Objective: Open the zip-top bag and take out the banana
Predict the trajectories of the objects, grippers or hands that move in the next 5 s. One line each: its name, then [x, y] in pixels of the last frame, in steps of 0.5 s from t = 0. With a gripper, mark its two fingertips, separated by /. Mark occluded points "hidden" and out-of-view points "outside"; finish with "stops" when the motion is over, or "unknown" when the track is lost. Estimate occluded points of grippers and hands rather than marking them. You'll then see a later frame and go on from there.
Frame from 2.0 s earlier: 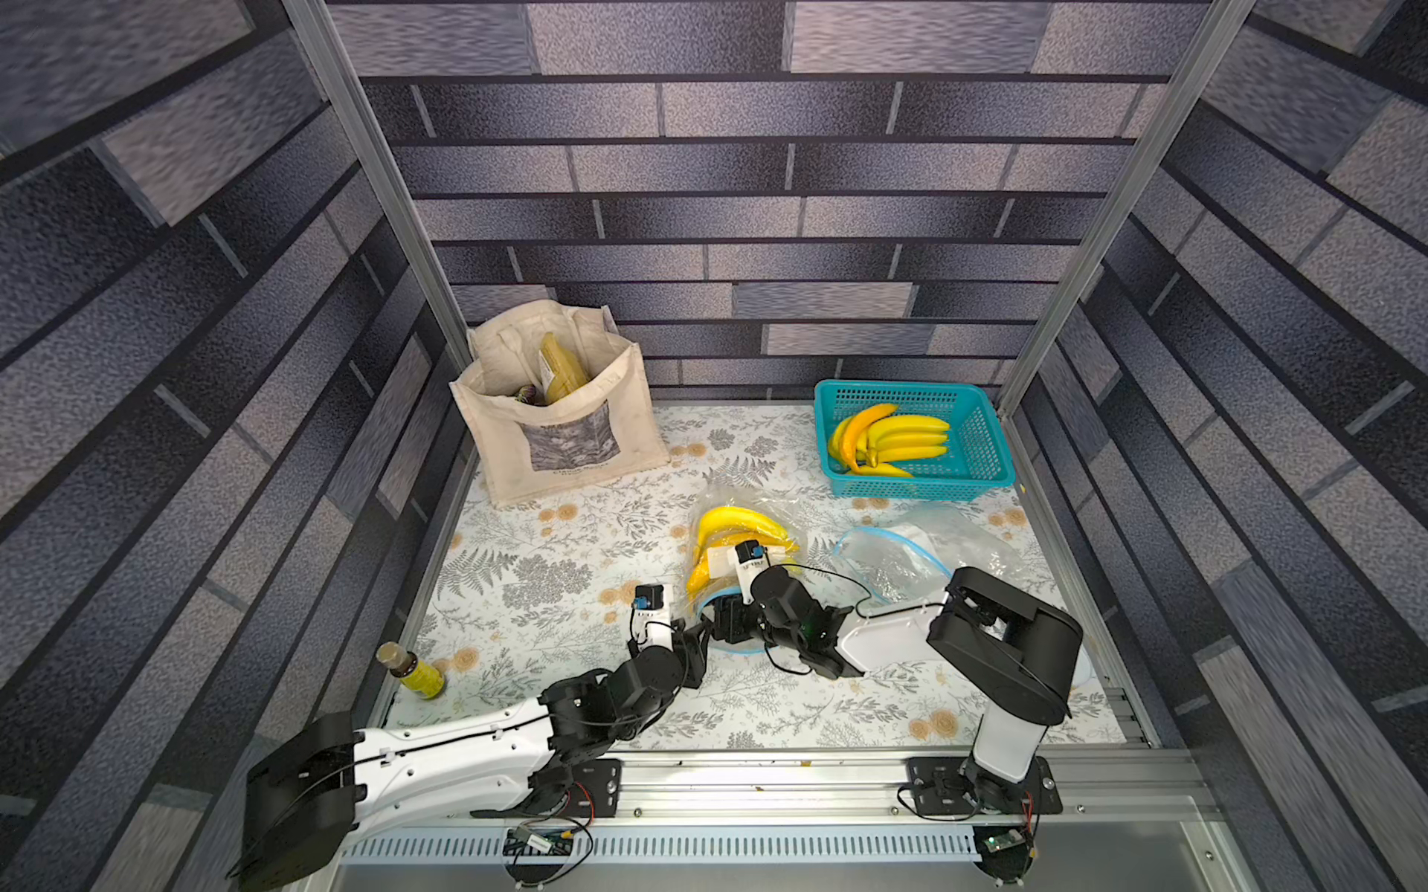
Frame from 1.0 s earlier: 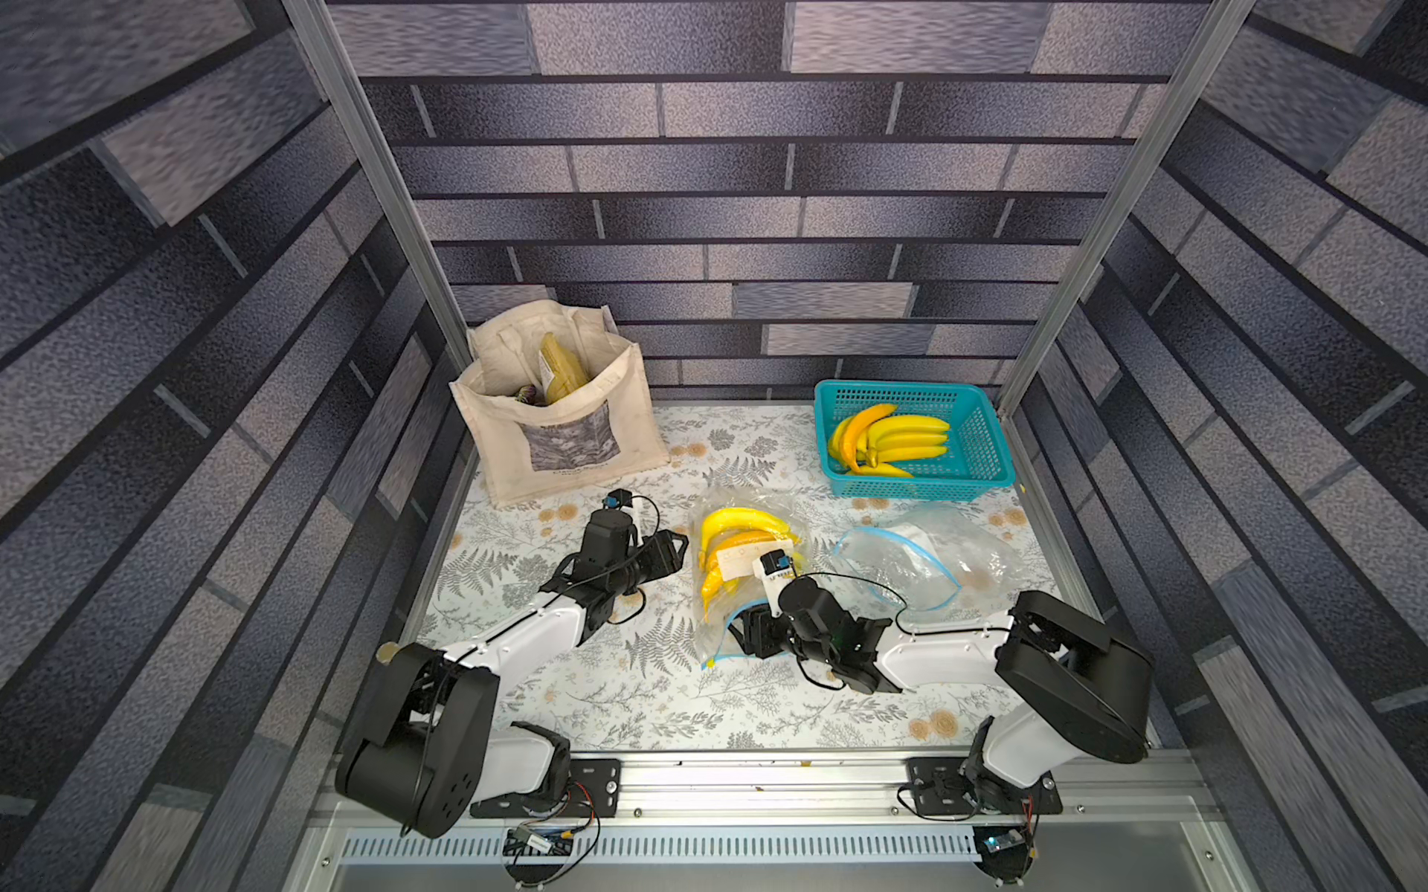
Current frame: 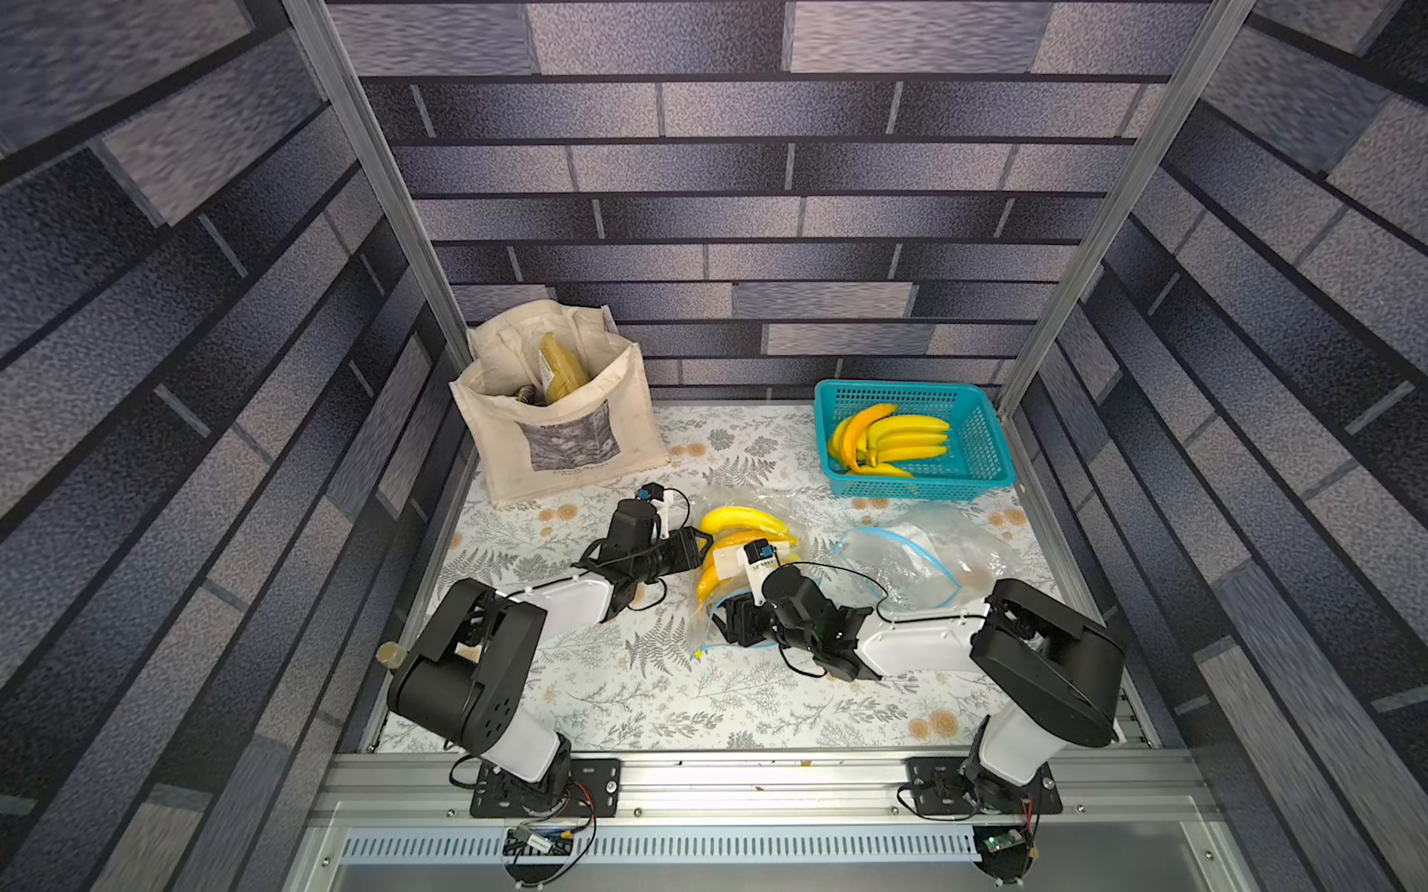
orange-yellow banana: [721, 571] [726, 571] [731, 571] [734, 576] [727, 606] [723, 617] [721, 618] [718, 618] [717, 618] [760, 589] [815, 554]
robot's left gripper: [691, 545]/[712, 540] [699, 569]/[715, 565] [699, 572]/[715, 568] [698, 573]/[718, 569] [701, 565]/[715, 563] [699, 566]/[715, 563] [698, 566]/[716, 563] [695, 564]/[713, 561] stops
robot's right gripper: [707, 610]/[733, 602] [693, 607]/[718, 602] [702, 614]/[716, 610] [710, 634]/[717, 631] [714, 648]/[719, 646] [720, 671]/[737, 661] [703, 663]/[722, 649] [707, 665]/[722, 653] [711, 661]/[714, 659] [720, 685]/[721, 684] [781, 698]/[781, 696]

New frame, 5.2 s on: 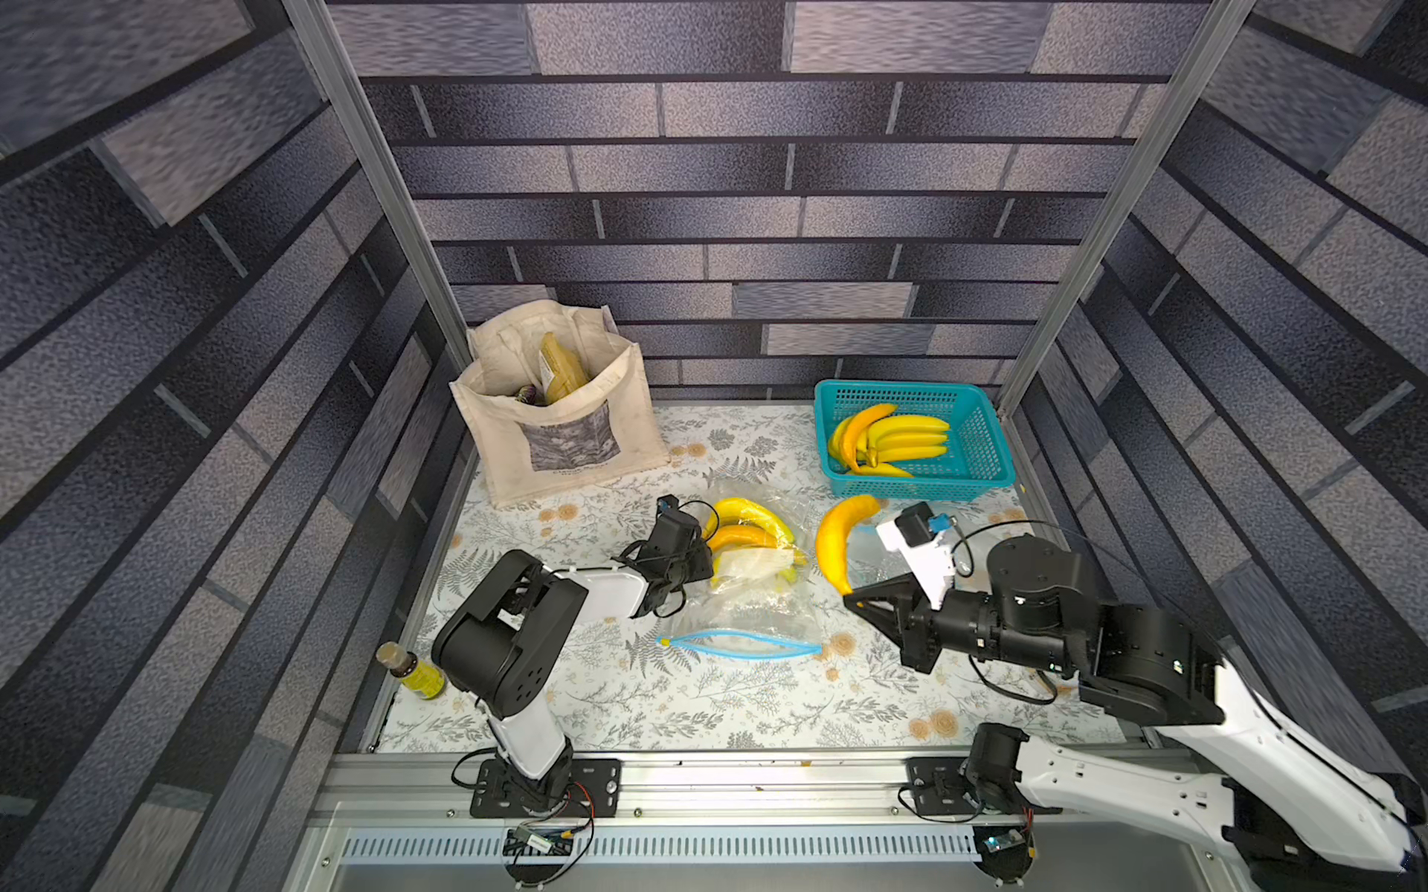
orange-yellow banana: [837, 540] [861, 437] [881, 453] stops
robot's left gripper: [692, 556]/[708, 552] [698, 556]/[715, 552] [701, 558]/[718, 554] [700, 557]/[713, 553] [698, 556]/[710, 552] [696, 562]/[708, 558] [699, 564]/[712, 560] [706, 573]/[711, 571] [651, 526]/[685, 513] [668, 512]/[696, 500] [687, 501]/[709, 490]
robot's right gripper: [843, 596]/[845, 595] [864, 443]/[866, 443] [861, 450]/[896, 447] [804, 649]/[825, 631] [734, 684]/[759, 665] [718, 654]/[754, 639] [728, 629]/[766, 620] [718, 608]/[758, 601] [745, 611]/[785, 603] [764, 612]/[804, 605] [765, 610]/[805, 603]

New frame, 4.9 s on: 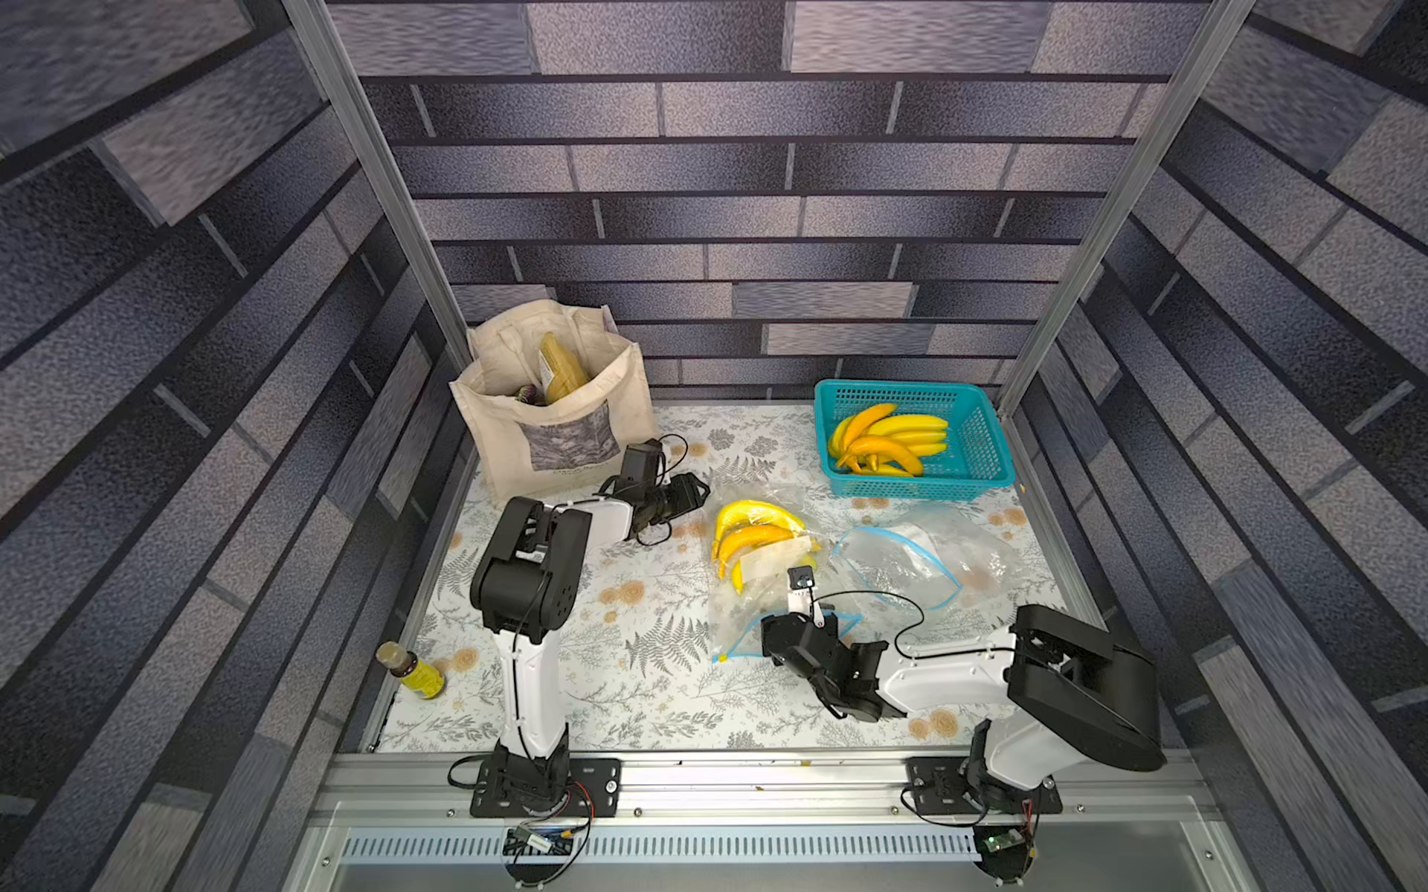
clear zip-top bag: [772, 569] [772, 569] [772, 571] [772, 571] [772, 570] [772, 569] [772, 569] [768, 566] [762, 560] [756, 555] [743, 549]
yellow banana: [768, 553] [770, 553] [770, 557] [770, 561] [769, 564] [768, 564] [768, 564] [764, 563] [759, 560] [754, 557] [743, 569]
robot's left gripper: [685, 499]/[707, 489] [702, 504]/[718, 494] [708, 518]/[717, 510] [685, 530]/[706, 519] [705, 584]/[730, 589] [701, 614]/[730, 626] [708, 630]/[734, 643] [722, 628]/[723, 628] [722, 619]/[723, 619] [718, 612]/[719, 612] [697, 605]/[698, 605]
robot's right gripper: [764, 611]/[804, 604] [761, 605]/[801, 598] [745, 608]/[779, 599] [736, 607]/[770, 597] [736, 602]/[770, 592] [741, 603]/[776, 594] [743, 604]/[778, 594] [742, 603]/[777, 594] [721, 585]/[757, 578] [724, 583]/[741, 580] [735, 604]/[737, 604]

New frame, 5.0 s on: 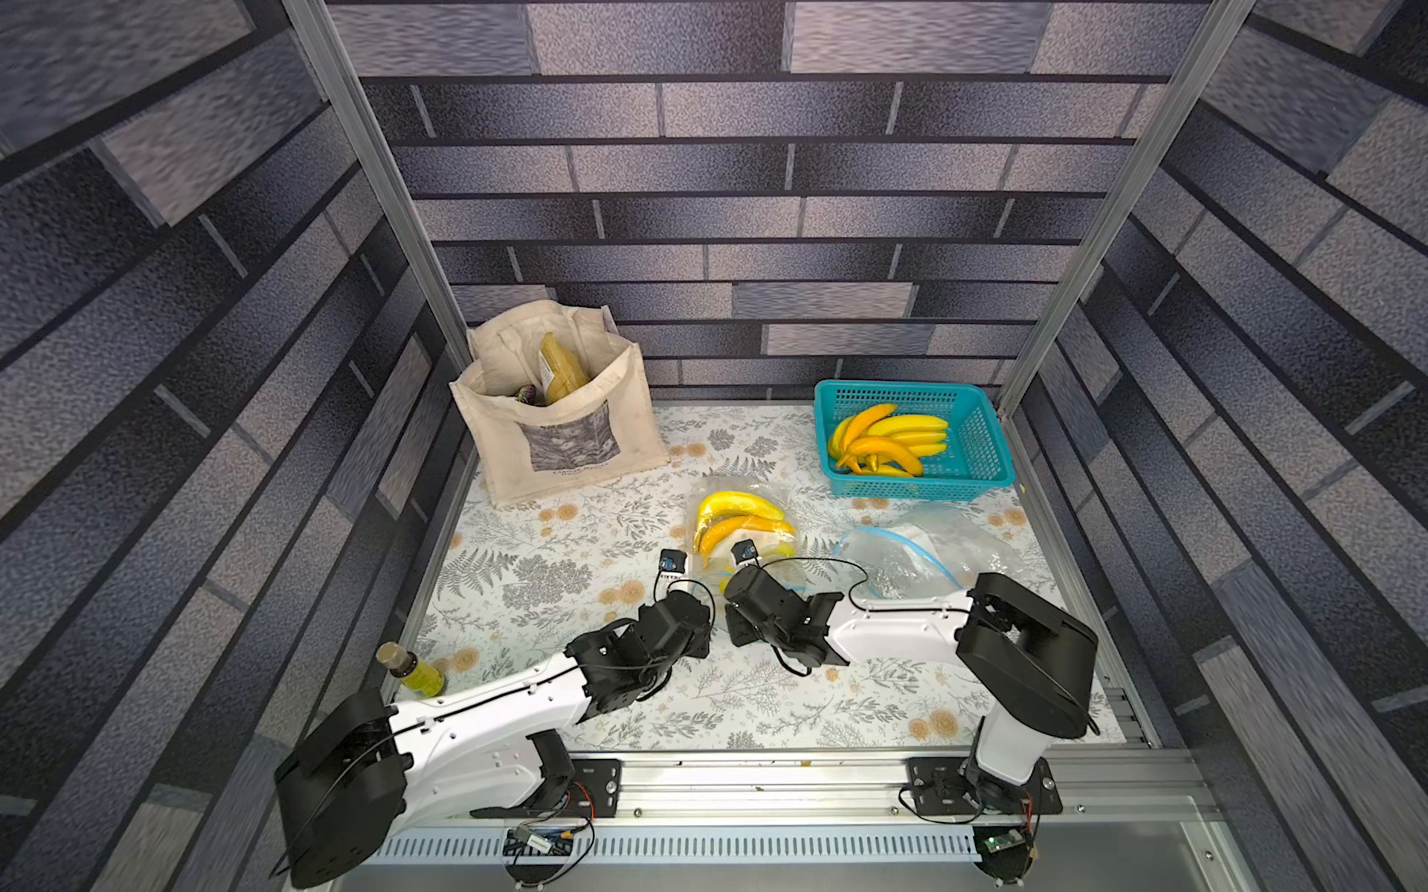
clear zip-top bag: [743, 549] [747, 536] [751, 530] [754, 528] [756, 526] [756, 526] [756, 526] [754, 525] [752, 524] [738, 522] [729, 520]
yellow banana: [743, 569] [737, 596] [771, 599] [852, 462] [839, 423] stops
orange-yellow banana: [736, 526] [736, 516] [740, 506] [746, 499] [748, 497] [749, 496] [750, 495] [748, 496] [745, 497] [736, 497] [730, 496]
yellow banana: [739, 504] [743, 494] [745, 485] [747, 479] [748, 477] [749, 476] [750, 475] [749, 476] [747, 477] [725, 480] [715, 479]
robot's left gripper: [697, 605]/[698, 605] [695, 597]/[695, 597] [695, 577]/[697, 577] [705, 573]/[705, 573] [707, 569]/[708, 569] [707, 569]/[708, 569] [713, 566]/[714, 566] [712, 568]/[712, 568] [713, 570]/[714, 570] [724, 571]/[725, 571] [712, 572]/[713, 572]
robot's right gripper: [735, 604]/[737, 604] [746, 636]/[747, 635] [784, 667]/[785, 666] [857, 492]/[858, 491] [833, 439]/[850, 437] [813, 549]/[837, 536] [747, 602]/[773, 591] [713, 568]/[742, 559] [709, 556]/[737, 550] [696, 539]/[723, 535] [693, 539]/[702, 537]

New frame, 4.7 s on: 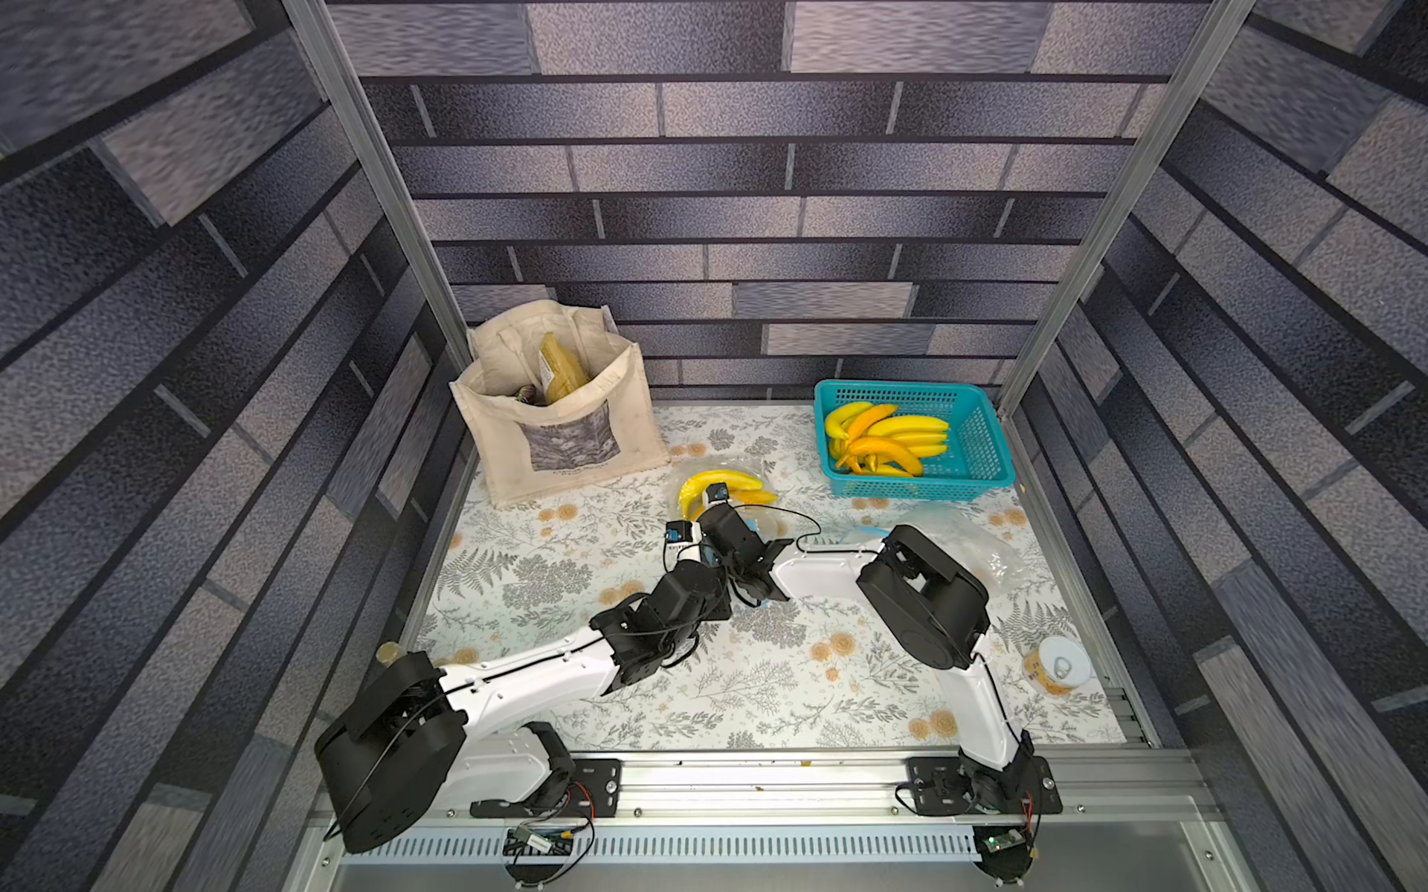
orange-yellow banana: [732, 497] [730, 495] [718, 513] [705, 557] [769, 508] [833, 459] [875, 426] stops
robot's left gripper: [721, 573]/[723, 573] [703, 569]/[703, 569] [689, 578]/[690, 578] [682, 583]/[682, 583] [670, 563]/[671, 563] stops
robot's right gripper: [695, 538]/[714, 535] [696, 538]/[697, 538] [701, 560]/[703, 559] [703, 588]/[704, 587] [757, 619]/[758, 618] [856, 454]/[858, 454] [856, 481]/[888, 478] [768, 603]/[792, 589] [691, 560]/[715, 549] [677, 559]/[703, 550] [656, 537]/[688, 529]

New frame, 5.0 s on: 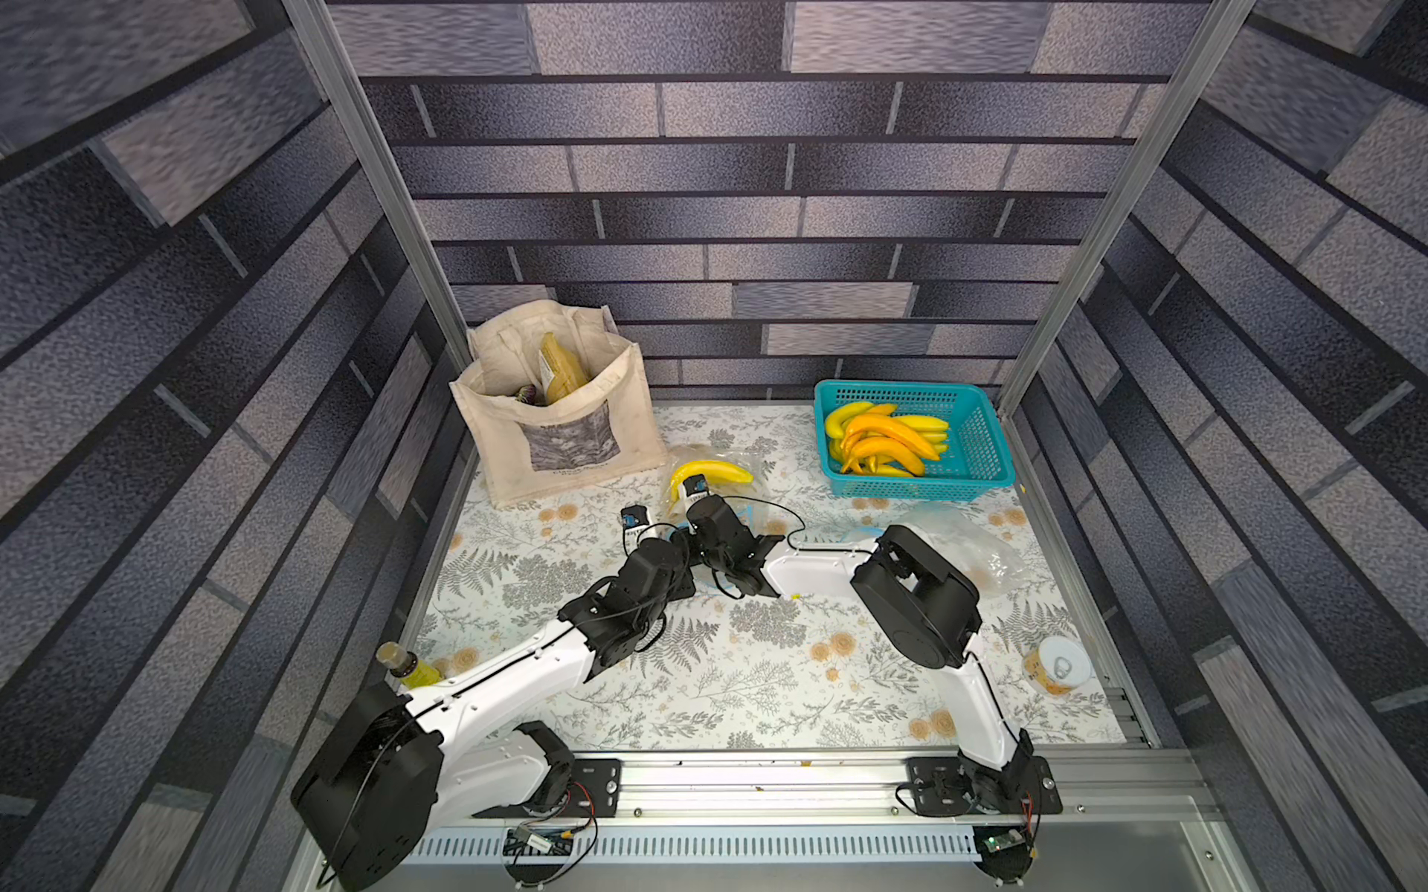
clear zip-top bag: [716, 520] [685, 515] [667, 513] [654, 511] [655, 514] [689, 532] [722, 546] [743, 554] [743, 564] [745, 555] [743, 544]
yellow banana: [705, 471] [667, 475] [647, 473] [634, 473] [651, 483] [688, 515] [711, 530] [721, 529] [725, 535] [732, 533] [727, 520]
robot's left gripper: [677, 556]/[678, 556] [685, 556]/[685, 556] [688, 560]/[689, 560] [682, 554]/[683, 554] [674, 558]/[675, 558] [696, 545]/[697, 544] [661, 570]/[702, 557] [580, 577]/[619, 552] [621, 550]/[648, 532] [619, 553]/[633, 530] [644, 565]/[662, 539]
robot's right gripper: [656, 537]/[688, 529] [642, 522]/[676, 517] [624, 528]/[653, 520] [604, 521]/[629, 514] [626, 527]/[630, 525] [687, 574]/[691, 572] [712, 567]/[716, 565] [732, 588]/[735, 585] [747, 603]/[748, 600] [754, 596]/[755, 593] [746, 583]/[748, 580]

